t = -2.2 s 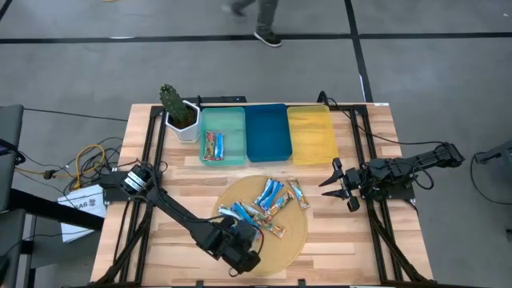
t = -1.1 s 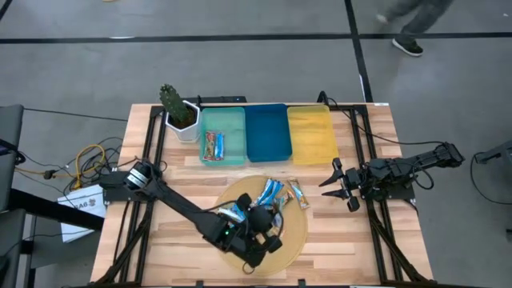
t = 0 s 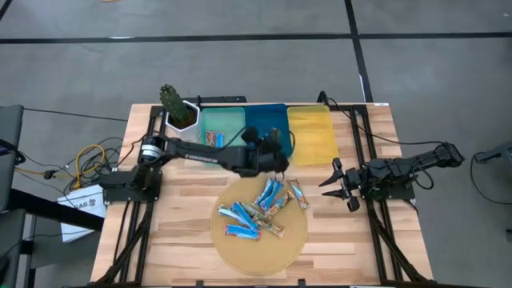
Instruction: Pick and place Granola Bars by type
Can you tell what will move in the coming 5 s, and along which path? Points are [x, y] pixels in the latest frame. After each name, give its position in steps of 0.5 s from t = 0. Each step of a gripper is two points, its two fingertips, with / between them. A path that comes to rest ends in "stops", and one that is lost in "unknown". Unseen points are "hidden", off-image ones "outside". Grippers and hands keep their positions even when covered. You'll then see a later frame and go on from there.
silver-wrapped granola bar: [274, 138] hidden hidden [255, 138] stops
robot's left gripper: [272, 139]/[272, 139] [256, 124]/[256, 124] [255, 133]/[255, 134] [254, 136]/[256, 137] [253, 136]/[257, 139] [267, 139]/[270, 143] [286, 168]/[287, 173] [288, 200]/[286, 205] [277, 215]/[275, 219] [259, 228]/[258, 231] [264, 224]/[260, 231]

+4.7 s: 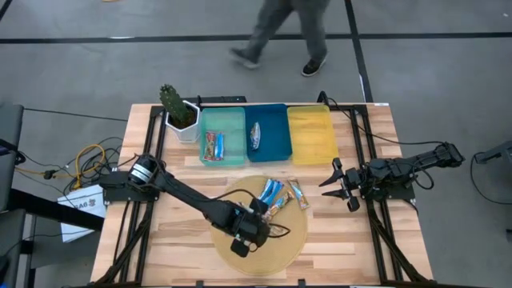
orange and silver granola bar: [270, 227] [270, 227] [270, 227] [270, 227] [271, 227] [273, 224] [281, 208] [295, 186] [310, 164] stops
robot's left gripper: [261, 227]/[260, 230] [265, 221]/[261, 230] [266, 219]/[261, 227] [268, 220]/[264, 227] [266, 223]/[266, 225] [267, 225]/[266, 226] [274, 212]/[274, 213] [285, 185]/[285, 185] [302, 166]/[302, 167] stops
robot's right gripper: [322, 194]/[319, 187] [322, 194]/[319, 187] [322, 194]/[319, 187] [322, 194]/[319, 187] [322, 194]/[319, 187] [322, 194]/[319, 187] [322, 192]/[319, 185] [322, 181]/[320, 175] [320, 169]/[319, 155] [313, 168]/[311, 152] [303, 169]/[302, 154]

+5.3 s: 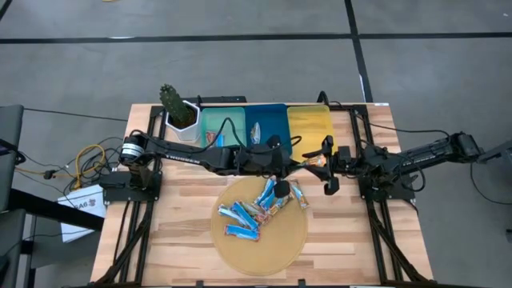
orange and silver granola bar: [311, 162] [311, 162] [313, 153] [315, 141] [317, 130] [316, 126] [314, 123] [310, 131] [306, 135] [304, 133] [302, 131]
robot's left gripper: [301, 165]/[301, 166] [301, 164]/[301, 166] [298, 155]/[300, 165] [297, 154]/[301, 168] [297, 159]/[300, 173] [298, 158]/[300, 173] [296, 160]/[298, 174] [294, 162]/[296, 177] stops
robot's right gripper: [303, 165]/[302, 156] [302, 161]/[302, 157] [300, 156]/[300, 153] [307, 133]/[309, 130] [314, 123]/[316, 121] [313, 119]/[315, 117] [307, 123]/[309, 121] [303, 131]/[305, 130] [301, 137]/[303, 136] [295, 136]/[298, 134] [293, 134]/[297, 129]

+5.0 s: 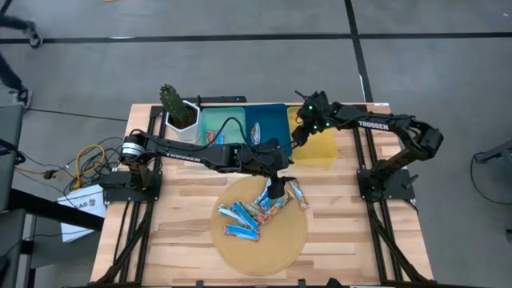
robot's left gripper: [293, 164]/[295, 178] [292, 164]/[294, 178] [291, 172]/[292, 187] [268, 170]/[269, 185] [234, 171]/[235, 184] [231, 173]/[232, 186] [227, 178]/[228, 191] stops
robot's right gripper: [293, 134]/[297, 129] [294, 128]/[299, 124] [295, 138]/[298, 132] [303, 160]/[307, 153] [302, 180]/[307, 174] [300, 190]/[305, 183] [297, 194]/[305, 185] [297, 195]/[303, 187] [296, 196]/[302, 189] stops

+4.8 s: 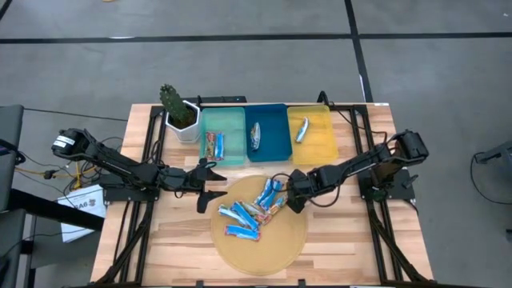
orange and silver granola bar: hidden hidden hidden [296, 175] [297, 152] [298, 146] [307, 122] [312, 122] [310, 132] stops
robot's right gripper: [297, 195]/[301, 190] [298, 193]/[299, 191] [298, 192]/[299, 191] [295, 179]/[296, 178] [296, 156]/[297, 156] [297, 150]/[298, 150] [306, 126]/[307, 126] [310, 122]/[311, 121] [309, 131]/[311, 131] [303, 135]/[306, 134] [302, 135]/[306, 134]

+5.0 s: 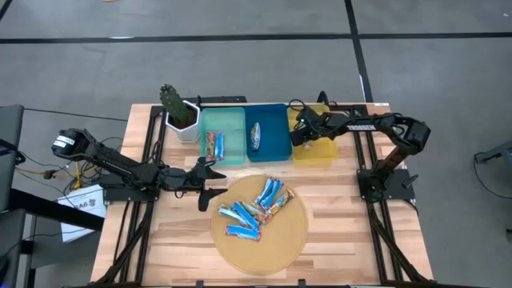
robot's right gripper: [302, 135]/[306, 134] [300, 128]/[304, 126] [281, 145]/[282, 140] [280, 172]/[279, 166] [276, 191]/[275, 183] [285, 206]/[280, 194] [287, 209]/[283, 199] [285, 206]/[281, 196] stops

